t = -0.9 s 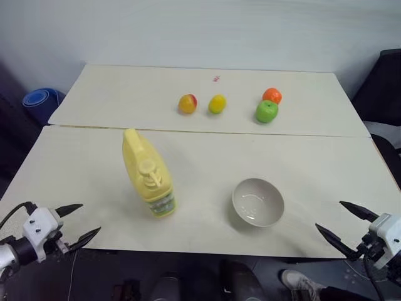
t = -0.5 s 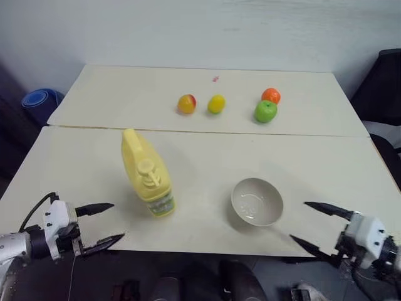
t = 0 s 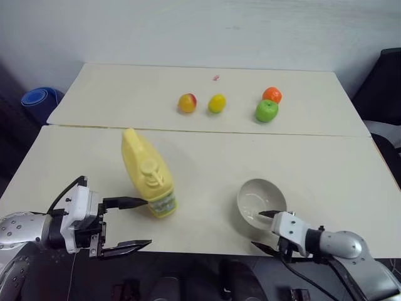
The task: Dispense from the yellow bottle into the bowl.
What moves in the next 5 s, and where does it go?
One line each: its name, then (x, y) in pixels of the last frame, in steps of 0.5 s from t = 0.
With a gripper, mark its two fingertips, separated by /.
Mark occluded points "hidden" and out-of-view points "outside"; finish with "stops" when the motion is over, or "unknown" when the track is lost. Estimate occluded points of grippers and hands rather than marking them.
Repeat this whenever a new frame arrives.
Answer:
yellow pump bottle: (149, 174) (149, 174) (149, 174) (149, 174) (144, 174) (140, 175) (146, 172) (150, 172) (155, 170) (159, 169) (154, 171)
grey bowl: (262, 204) (261, 199) (238, 198) (212, 188) (191, 178) (203, 191) (222, 195) (233, 199) (236, 197) (224, 178) (217, 169)
left gripper: (148, 202)/(152, 241) (127, 207)/(130, 245) (146, 157)/(147, 170) (163, 146)/(163, 149) (168, 152)/(168, 155) (146, 133)/(146, 137) (114, 196)/(114, 199) (142, 209)/(142, 212) (162, 206)/(162, 208) (164, 123)/(164, 127) (196, 124)/(197, 128)
right gripper: (258, 213)/(251, 241) (254, 216)/(250, 221) (241, 221)/(240, 227) (219, 213)/(221, 220) (200, 202)/(201, 210) (212, 213)/(213, 222) (229, 216)/(230, 225) (239, 220)/(240, 229) (242, 218)/(242, 227) (229, 199)/(228, 208) (222, 192)/(221, 201)

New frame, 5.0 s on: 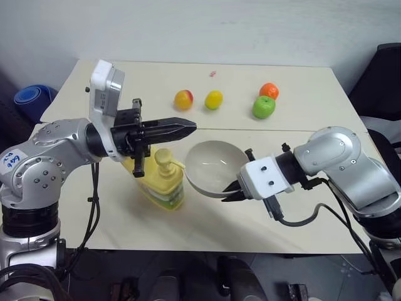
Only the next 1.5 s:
grey bowl: (217, 169) (221, 181) (212, 181) (212, 184)
left gripper: (196, 124)/(197, 128) (191, 144)/(191, 147) (195, 146)/(195, 149) (195, 149)/(195, 152)
right gripper: (222, 192)/(221, 201) (226, 206)/(227, 215) (219, 206)/(219, 216) (220, 209)/(220, 218)

